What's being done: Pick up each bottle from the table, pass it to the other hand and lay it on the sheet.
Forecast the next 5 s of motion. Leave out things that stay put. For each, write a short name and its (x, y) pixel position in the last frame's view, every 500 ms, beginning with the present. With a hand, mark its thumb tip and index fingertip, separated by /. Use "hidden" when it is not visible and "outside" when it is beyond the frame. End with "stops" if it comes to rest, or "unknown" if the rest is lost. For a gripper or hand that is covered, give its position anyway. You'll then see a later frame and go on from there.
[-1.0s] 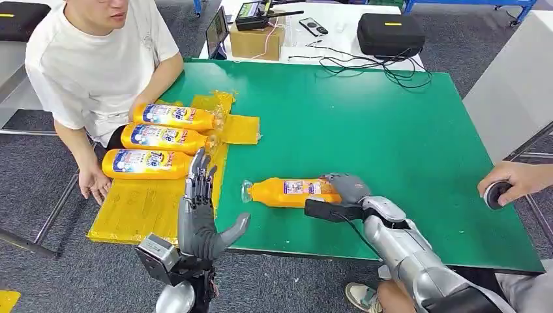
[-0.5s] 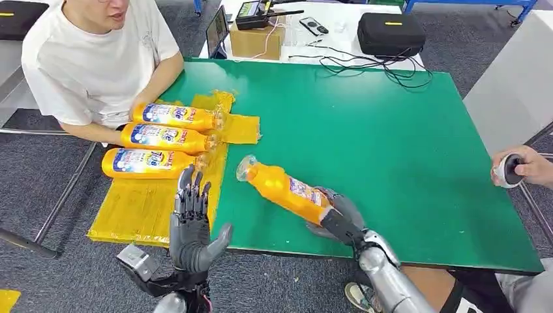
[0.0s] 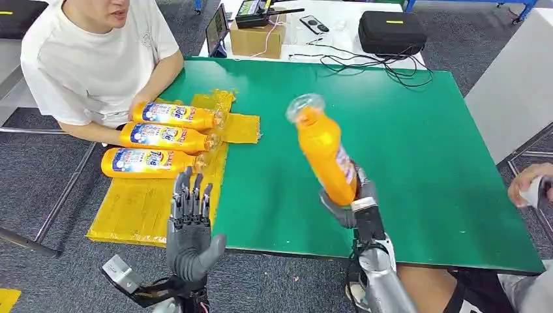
orange detergent bottle: (325, 153) (258, 190) (229, 220) (219, 227) (216, 224) (213, 216) (215, 196) (186, 183) (170, 182) (173, 182) (180, 186)
left robot hand: (222, 236)/(211, 184) (263, 260)/(251, 214) (270, 253)/(247, 190) (264, 246)/(240, 195) (260, 244)/(246, 200) (255, 237)/(240, 197) (224, 220)/(221, 177) (197, 200)/(189, 164) (180, 197)/(175, 164) (184, 197)/(182, 164) (204, 197)/(209, 162)
right robot hand: (321, 193)/(347, 162) (276, 225)/(289, 179) (253, 252)/(257, 201) (248, 264)/(247, 208) (254, 261)/(256, 206) (273, 255)/(279, 196) (294, 254)/(288, 194) (300, 252)/(292, 193) (303, 248)/(294, 193) (305, 246)/(297, 192) (305, 243)/(298, 188)
left hand (as seen) of person in white shirt: outside outside outside outside outside outside outside (116, 112)/(119, 125) (145, 93)/(154, 100) (184, 84)/(194, 94) (194, 49)/(200, 48)
right hand (as seen) of person in white shirt: outside outside outside outside outside outside outside (118, 105)/(121, 112) (141, 80)/(147, 88) (168, 90)/(175, 94) (131, 110)/(135, 117)
operator's right hand: (548, 194)/(521, 185) (550, 252)/(535, 240) (550, 270)/(540, 258) (551, 278)/(546, 266) outside outside outside outside outside outside outside

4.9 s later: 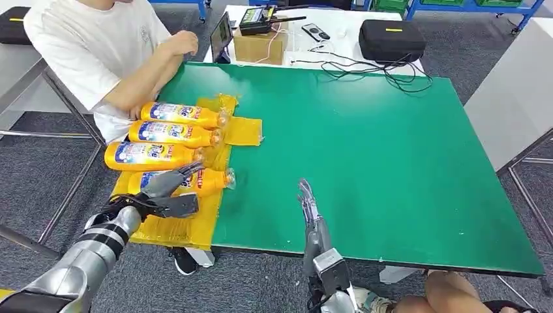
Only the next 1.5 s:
orange detergent bottle: (179, 183) (182, 195) (182, 190) (182, 189)
left robot hand: (195, 199)/(204, 165) (239, 188)/(230, 147) (252, 176)/(226, 135) (245, 153)/(209, 130)
right robot hand: (307, 243)/(301, 188) (297, 244)/(287, 188) (299, 240)/(293, 187) (303, 205)/(334, 150)
left hand (as seen) of person in white shirt: (191, 50)/(197, 52) (207, 47)/(212, 34) (210, 50)/(216, 38) (211, 52)/(217, 40)
right hand (as seen) of person in white shirt: (131, 112)/(136, 119) (128, 102)/(132, 107) outside outside
operator's left hand: outside outside (540, 298)/(527, 284) (476, 245)/(454, 237)

